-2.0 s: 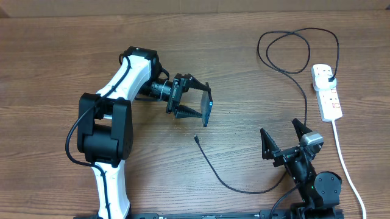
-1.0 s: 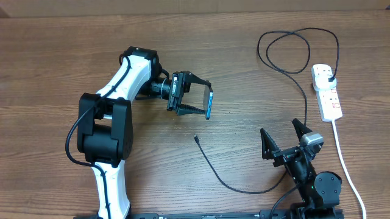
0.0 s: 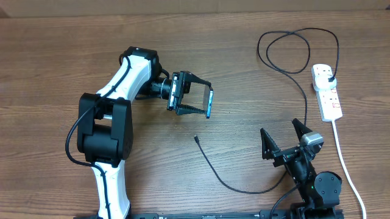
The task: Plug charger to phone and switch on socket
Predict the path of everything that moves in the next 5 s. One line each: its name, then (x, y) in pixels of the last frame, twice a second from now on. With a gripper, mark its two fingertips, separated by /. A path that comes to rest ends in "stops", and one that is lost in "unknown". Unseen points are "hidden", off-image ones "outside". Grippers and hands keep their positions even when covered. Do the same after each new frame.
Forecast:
blue Galaxy smartphone: (208, 101) (208, 101) (208, 101) (208, 101) (208, 102) (208, 102) (208, 103) (210, 108) (215, 114) (216, 116) (218, 118)
robot's left gripper: (206, 108)/(210, 85) (206, 108)/(210, 85) (206, 108)/(210, 85) (206, 108)/(210, 84) (206, 108)/(210, 85) (205, 110)/(211, 87) (202, 109)/(210, 90) (210, 117)/(222, 101) (210, 120)/(223, 106) (213, 121)/(226, 108) (215, 124)/(229, 112)
robot's right gripper: (264, 129)/(293, 120) (263, 129)/(293, 120) (263, 130)/(292, 119) (280, 127)/(315, 116) (279, 90)/(314, 87) (248, 93)/(270, 94) (226, 110)/(245, 110) (210, 112)/(226, 113) (215, 121)/(226, 123) (216, 127)/(227, 129) (224, 130)/(224, 131)

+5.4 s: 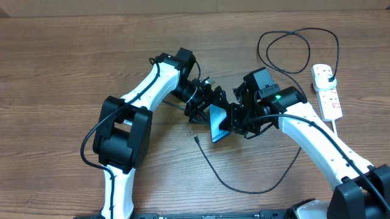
blue Galaxy smartphone: (219, 119) (221, 100) (225, 83) (228, 73) (231, 73) (227, 85) (214, 112) (207, 127) (209, 122) stops
robot's left gripper: (213, 123)/(231, 110) (222, 100)/(234, 90) (229, 88)/(232, 82) (233, 73)/(233, 72) (236, 70)/(236, 70) (233, 79)/(234, 79) (212, 115)/(213, 115) (210, 125)/(211, 125) (214, 121)/(214, 120) stops
robot's right gripper: (223, 128)/(223, 128) (221, 115)/(221, 115) (223, 100)/(223, 100) (225, 94)/(225, 94) (223, 94)/(236, 98) (228, 108)/(247, 113) (245, 119)/(272, 125) (264, 118)/(295, 126) stops

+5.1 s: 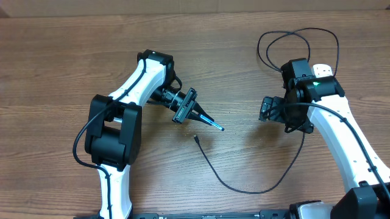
blue Galaxy smartphone: (209, 122) (209, 122) (209, 122) (209, 122) (209, 122) (209, 122) (210, 120) (207, 114) (206, 97) (165, 92) (174, 96)
robot's left gripper: (213, 121)/(213, 121) (213, 121)/(213, 121) (213, 121)/(213, 121) (213, 121)/(213, 121) (213, 121)/(213, 121) (213, 121)/(213, 121) (213, 120)/(214, 120) (207, 111)/(207, 111) (208, 95)/(209, 94) (170, 88)/(170, 88) (178, 91)/(178, 91)
robot's right gripper: (264, 118)/(295, 126) (264, 118)/(295, 126) (264, 118)/(295, 126) (264, 118)/(295, 126) (264, 118)/(295, 126) (264, 118)/(295, 126) (264, 118)/(295, 126) (264, 118)/(295, 126) (264, 118)/(295, 126) (261, 110)/(291, 118) (234, 114)/(251, 114)

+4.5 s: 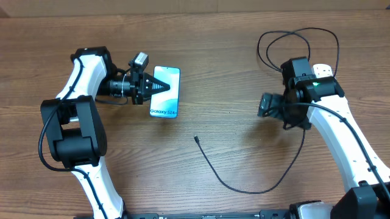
blue Galaxy smartphone: (165, 92) (174, 96) (172, 88) (171, 84) (170, 83) (170, 83) (170, 83) (170, 84) (171, 82) (170, 76) (175, 72)
black charger cable: (303, 95) (303, 95) (303, 95) (303, 94) (303, 93) (304, 91) (304, 90) (304, 90) (305, 90) (304, 89) (300, 87)
robot's left gripper: (170, 88)/(170, 88) (178, 91)/(178, 91) (176, 83)/(176, 83) (174, 80)/(174, 80) (172, 80)/(173, 79) (172, 80)/(173, 80) (173, 81)/(173, 81) (173, 81)/(173, 80) (173, 79)/(174, 79) (174, 74)/(174, 74) (170, 69)/(170, 69)
robot's right gripper: (261, 110)/(291, 118) (234, 114)/(251, 114) (204, 144)/(218, 137) (206, 156)/(217, 149) (209, 151)/(216, 147) (220, 130)/(229, 127) (220, 122)/(228, 121) (219, 120)/(222, 119) (223, 124)/(223, 124) (207, 123)/(207, 123) (196, 139)/(196, 139)

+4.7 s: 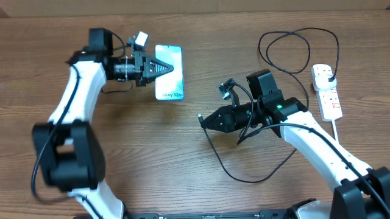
blue Galaxy smartphone: (169, 72) (179, 72) (189, 71) (190, 64) (185, 53) (188, 51) stops
black charger cable: (303, 88) (298, 87) (294, 87) (289, 86) (285, 85) stops
robot's left gripper: (172, 68)/(172, 68) (172, 73)/(172, 73) (196, 69)/(196, 69) (196, 59)/(196, 59) (187, 48)/(187, 48) (192, 46)/(192, 46) stops
robot's right gripper: (203, 125)/(203, 125) (195, 144)/(195, 144) (192, 132)/(192, 132) (189, 115)/(189, 115) (192, 104)/(192, 104) (192, 99)/(192, 99) (191, 97)/(191, 97) (190, 100)/(190, 100) (191, 97)/(191, 97) stops

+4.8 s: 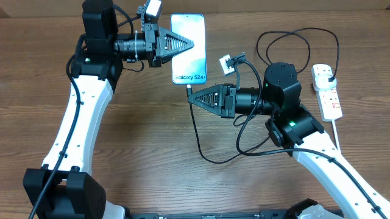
robot's right gripper: (191, 98)/(191, 98) (191, 97)/(191, 97) (191, 96)/(191, 96) (192, 93)/(192, 93) (192, 90)/(192, 90) (192, 86)/(192, 86) (193, 84)/(193, 84) (191, 83)/(199, 79) (192, 104)/(194, 102) (192, 99)/(192, 99) (191, 97)/(191, 97)

